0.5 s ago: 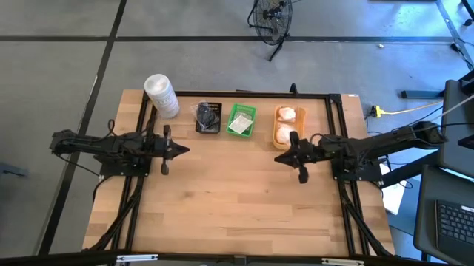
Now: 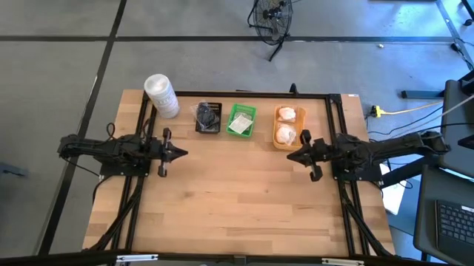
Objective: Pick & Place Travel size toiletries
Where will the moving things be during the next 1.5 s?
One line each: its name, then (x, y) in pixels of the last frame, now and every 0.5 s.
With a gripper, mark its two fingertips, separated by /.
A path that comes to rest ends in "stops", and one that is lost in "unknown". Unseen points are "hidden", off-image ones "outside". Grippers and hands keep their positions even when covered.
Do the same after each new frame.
robot's right gripper: (286, 158)/(286, 157) (294, 149)/(294, 148) (294, 151)/(294, 151) (292, 148)/(292, 146)

